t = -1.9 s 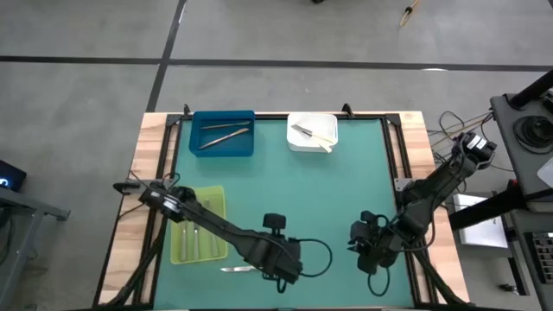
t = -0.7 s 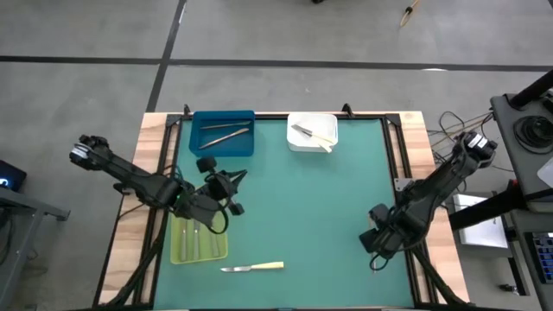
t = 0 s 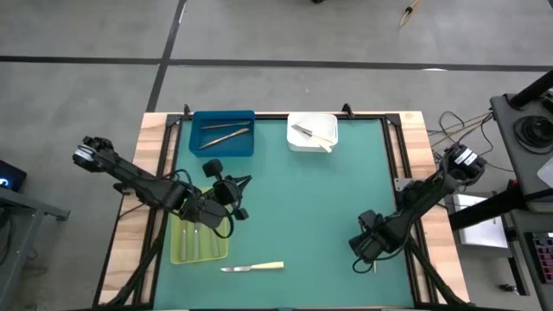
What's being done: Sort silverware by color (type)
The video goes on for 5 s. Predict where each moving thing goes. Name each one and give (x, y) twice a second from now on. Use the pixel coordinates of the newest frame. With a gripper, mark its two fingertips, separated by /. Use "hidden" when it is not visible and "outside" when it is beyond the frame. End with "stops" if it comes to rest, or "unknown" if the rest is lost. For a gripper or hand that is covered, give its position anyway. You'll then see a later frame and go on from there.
copper knife: (372, 248) (356, 240) (339, 231) (311, 205) (281, 171) (267, 150) (251, 132) (234, 118) (229, 115) (230, 121) (229, 122)
robot's left gripper: (251, 176)/(251, 176) (255, 186)/(255, 186) (253, 204)/(253, 204) (244, 195)/(244, 195) (231, 189)/(231, 189) (225, 195)/(225, 195) (221, 192)/(221, 192) (219, 190)/(219, 190) (212, 190)/(212, 190) (203, 175)/(203, 175) (197, 166)/(197, 166)
robot's right gripper: (369, 240)/(376, 237) (366, 239)/(367, 239) (346, 236)/(346, 236) (314, 210)/(314, 209) (277, 169)/(278, 169) (269, 149)/(269, 148) (251, 132)/(251, 131) (234, 116)/(234, 115) (228, 113)/(228, 112) (229, 120)/(229, 120) (227, 125)/(228, 125)

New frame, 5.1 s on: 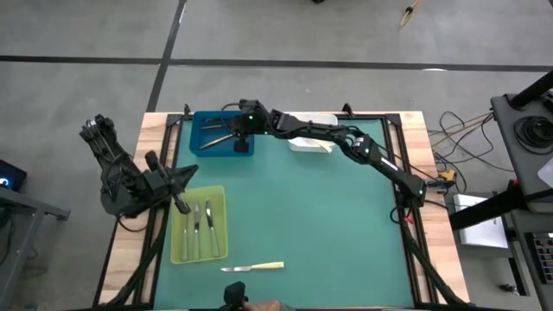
copper knife: (229, 123) (227, 126) (226, 130) (226, 133) (226, 134) (225, 139) (224, 148) stops
robot's left gripper: (197, 166)/(197, 166) (197, 165)/(197, 165) (197, 165)/(197, 165) (196, 165)/(196, 165) (196, 165)/(196, 165) (196, 165)/(196, 165) (196, 165)/(196, 165) (197, 165)/(197, 165) (201, 171)/(201, 171) (207, 181)/(207, 181) (216, 194)/(216, 194)
robot's right gripper: (227, 126)/(228, 125) (227, 130)/(227, 129) (227, 134)/(227, 133) (226, 135)/(226, 134) (227, 136)/(227, 135) (227, 136)/(227, 135) (227, 138)/(227, 133) (227, 135)/(227, 130) (225, 146)/(225, 142) (226, 164)/(224, 160) (248, 168)/(247, 164)

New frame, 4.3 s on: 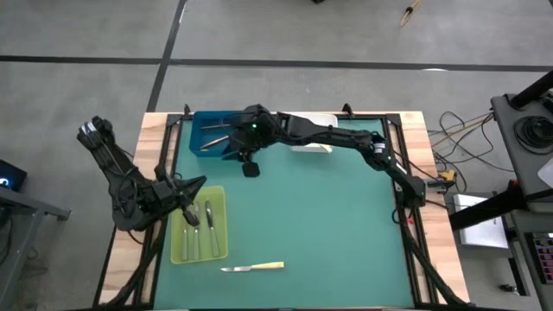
robot's left gripper: (205, 177)/(205, 177) (212, 189)/(212, 189) (223, 196)/(223, 196) (252, 206)/(252, 206) (267, 232)/(267, 232) (276, 258)/(276, 258) (274, 271)/(274, 271) (273, 270)/(273, 273) (271, 262)/(272, 275) (268, 261)/(269, 272) (268, 264)/(268, 268)
robot's right gripper: (224, 156)/(223, 153) (237, 167)/(235, 163) (268, 169)/(267, 165) (292, 175)/(291, 171) (298, 203)/(297, 199) (309, 230)/(308, 226) (327, 253)/(326, 249) (333, 257)/(332, 253) (333, 256)/(331, 252) (332, 253)/(331, 249) (331, 252)/(330, 247)

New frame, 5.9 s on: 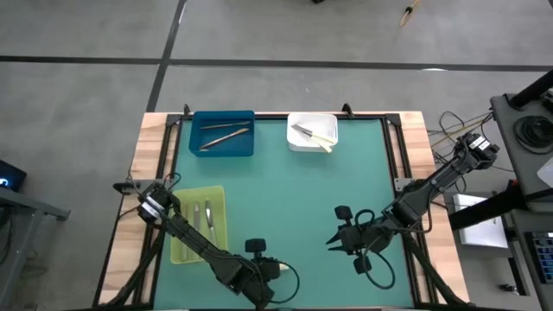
cream-handled knife: (257, 268) (258, 269) (258, 269) (259, 269) (260, 269) (261, 268) (264, 265) (268, 256) (273, 240) (275, 208) (289, 173)
robot's left gripper: (273, 267)/(273, 267) (271, 270)/(271, 272) (265, 265)/(266, 275) (264, 266)/(265, 273) (264, 269)/(264, 270) (268, 266)/(268, 267) (272, 265)/(273, 266) (274, 259)/(274, 260) (280, 238)/(280, 240) (280, 208)/(280, 210) (296, 174)/(296, 175)
robot's right gripper: (329, 249)/(327, 245) (329, 249)/(328, 245) (328, 248)/(327, 244) (328, 248)/(327, 244) (328, 248)/(327, 244) (328, 248)/(327, 244) (328, 248)/(327, 244) (328, 248)/(327, 244) (329, 252)/(328, 248) (327, 251)/(325, 246) (333, 239)/(331, 235)

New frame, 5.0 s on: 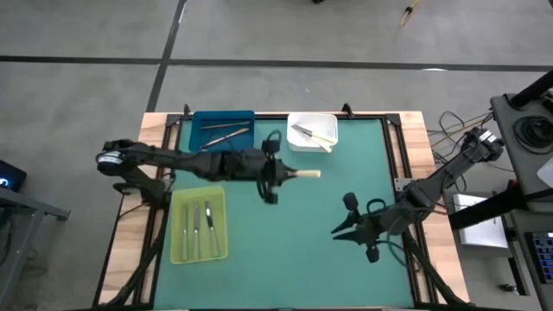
cream-handled knife: (289, 173) (302, 149) (316, 143) (322, 139) (315, 131) stops
robot's left gripper: (296, 174)/(296, 175) (308, 149)/(308, 151) (324, 144)/(324, 146) (328, 140)/(328, 141) (323, 132)/(322, 133) (322, 131)/(322, 133) (323, 126)/(322, 129) (324, 124)/(324, 127) (324, 145)/(324, 147) (304, 162)/(304, 162) (285, 184)/(285, 184)
robot's right gripper: (333, 239)/(331, 235) (342, 229)/(340, 225) (344, 227)/(342, 222) (344, 227)/(342, 223) (343, 226)/(342, 221) (343, 226)/(342, 222) (340, 220)/(338, 215) (338, 216)/(337, 212) (337, 217)/(336, 212) (334, 219)/(333, 215) (330, 223)/(329, 218)

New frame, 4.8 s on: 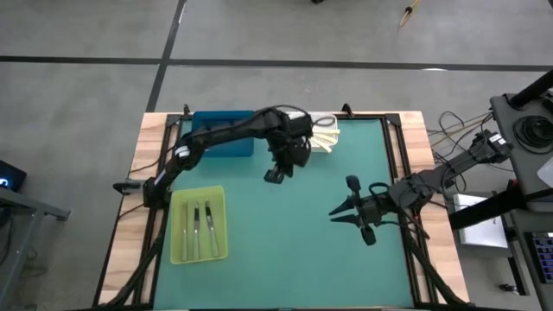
robot's left gripper: (292, 175)/(292, 175) (277, 188)/(277, 188) (272, 176)/(272, 176) (248, 163)/(248, 163) (220, 137)/(220, 137) (213, 141)/(213, 141) (200, 139)/(200, 139) (215, 160)/(215, 160) (219, 174)/(219, 174) (219, 178)/(219, 178) (221, 179)/(221, 179)
robot's right gripper: (330, 219)/(329, 215) (330, 223)/(329, 219) (330, 224)/(329, 219) (326, 211)/(325, 207) (343, 200)/(342, 196) (367, 189)/(366, 184) (363, 189)/(362, 184) (362, 188)/(361, 183) (360, 189)/(360, 185) (358, 180)/(358, 176) (355, 178)/(356, 174)

